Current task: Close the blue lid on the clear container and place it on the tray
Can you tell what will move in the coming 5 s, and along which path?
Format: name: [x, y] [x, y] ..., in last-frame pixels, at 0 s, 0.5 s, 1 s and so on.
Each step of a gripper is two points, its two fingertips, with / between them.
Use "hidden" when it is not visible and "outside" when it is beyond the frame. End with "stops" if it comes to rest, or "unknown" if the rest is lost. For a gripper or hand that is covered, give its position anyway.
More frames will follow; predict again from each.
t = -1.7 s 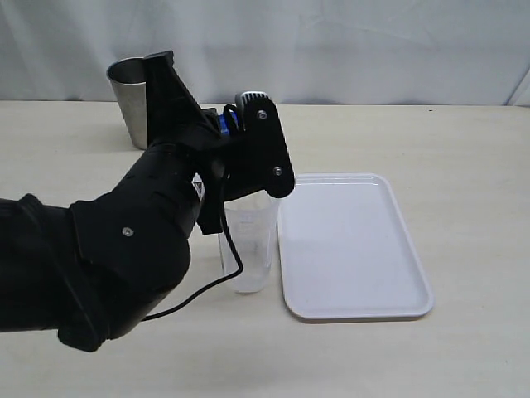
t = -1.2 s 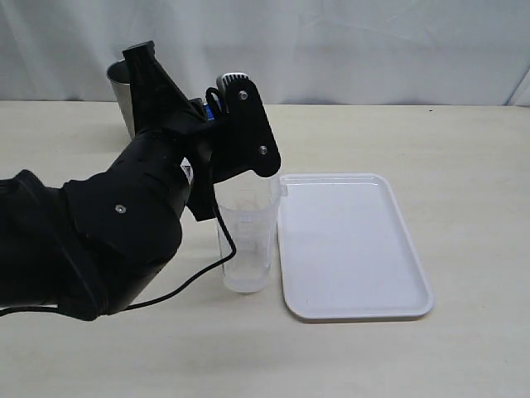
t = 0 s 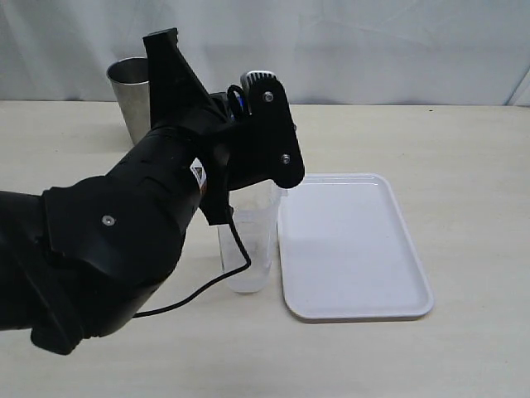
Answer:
blue lid: [234, 116] [240, 134] [246, 152] [250, 162] [247, 166] [249, 171] [249, 174] stops
robot's left gripper: [223, 105]/[223, 107] [243, 124]/[244, 126] [235, 148]/[235, 149] [242, 156]/[242, 157] [231, 174]/[231, 175] [234, 188]/[234, 190] [233, 208]/[233, 209] [231, 208]/[231, 209] [230, 205]/[230, 207] [226, 201]/[226, 202] [234, 207]/[234, 208]

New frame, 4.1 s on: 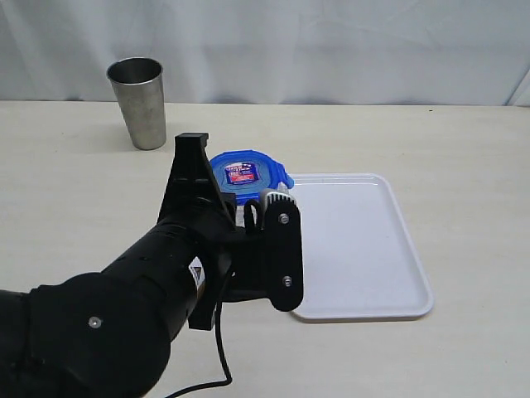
blue lid: [243, 175] [243, 175] [250, 180] [248, 180] [247, 180] [247, 185] stops
robot's left gripper: [229, 205]/[229, 206] [226, 201]/[226, 202] [234, 206]/[234, 207] [232, 207]/[232, 208] [231, 208]/[231, 209] [232, 219]/[232, 220] [232, 219]/[232, 220] [231, 197]/[230, 248] [199, 201]/[202, 255] [122, 124]/[150, 158] [144, 88]/[144, 88]

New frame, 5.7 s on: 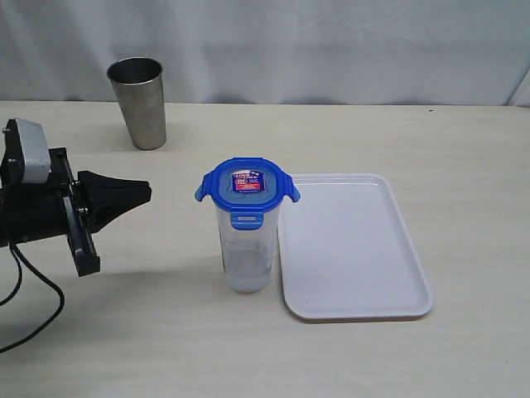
robot's left gripper: [152, 191]/[152, 191] [162, 183]/[185, 238] [162, 174]/[189, 231] [191, 207]/[211, 268] [232, 211]/[245, 275] [256, 200]/[269, 265] [257, 201]/[274, 257] [268, 204]/[285, 263] [266, 201]/[285, 259] [269, 209]/[283, 253] [266, 206]/[282, 246]

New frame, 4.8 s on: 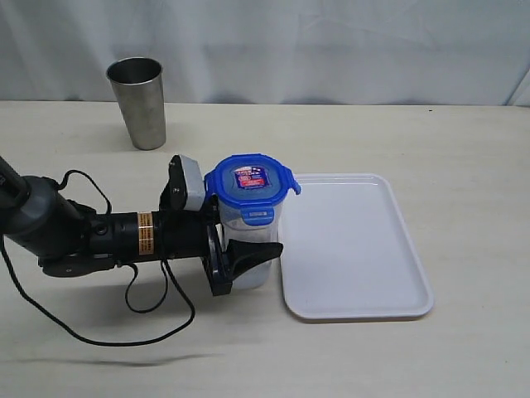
robot's right gripper: outside outside outside outside [358, 117]/[377, 130] [283, 153]/[305, 163] [284, 163]/[306, 172] [281, 167]/[303, 177] [279, 168]/[300, 178] [287, 166]/[310, 176] [280, 160]/[301, 168]

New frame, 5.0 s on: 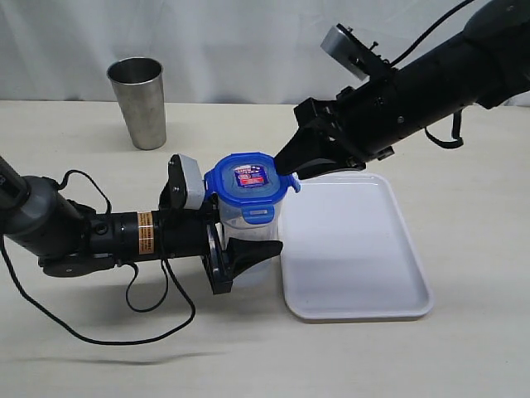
blue lid: [250, 180] [249, 179] [245, 176] [240, 177] [240, 177] [240, 178] [243, 178] [245, 178] [245, 178] [244, 178] [239, 178]
robot's right gripper: [280, 160]/[301, 168] [278, 166]/[300, 171] [273, 170]/[288, 174] [260, 175]/[278, 185] [258, 178]/[274, 187] [258, 176]/[274, 185] [259, 183]/[284, 189] [265, 157]/[299, 158] [272, 157]/[289, 132] [266, 207]/[271, 172] [262, 210]/[264, 176]

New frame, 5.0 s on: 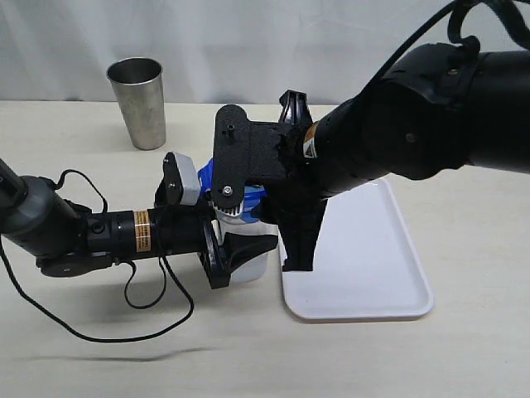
blue lid: [239, 178] [234, 172] [228, 166] [230, 167] [233, 170] [243, 177] [246, 181] [245, 186] [247, 199] [250, 213] [252, 224]
clear plastic container: [243, 227] [239, 221] [234, 214] [236, 216] [238, 219] [246, 229] [247, 230] [246, 229] [247, 225] [247, 221] [248, 218]
robot's left gripper: [263, 204]/[280, 242] [259, 198]/[277, 235] [254, 194]/[274, 229] [252, 193]/[272, 227] [259, 199]/[277, 236] [265, 205]/[281, 244] [266, 206]/[281, 246] [268, 206]/[281, 249] [270, 201]/[281, 250] [271, 200]/[276, 253] [270, 198]/[275, 252]
robot's right gripper: [262, 210]/[264, 176] [259, 212]/[260, 179] [255, 207]/[255, 175] [240, 210]/[236, 179] [231, 213]/[239, 172] [234, 199]/[256, 172] [276, 163]/[307, 163] [263, 190]/[291, 189] [270, 140]/[296, 133] [260, 201]/[263, 158] [261, 211]/[261, 174]

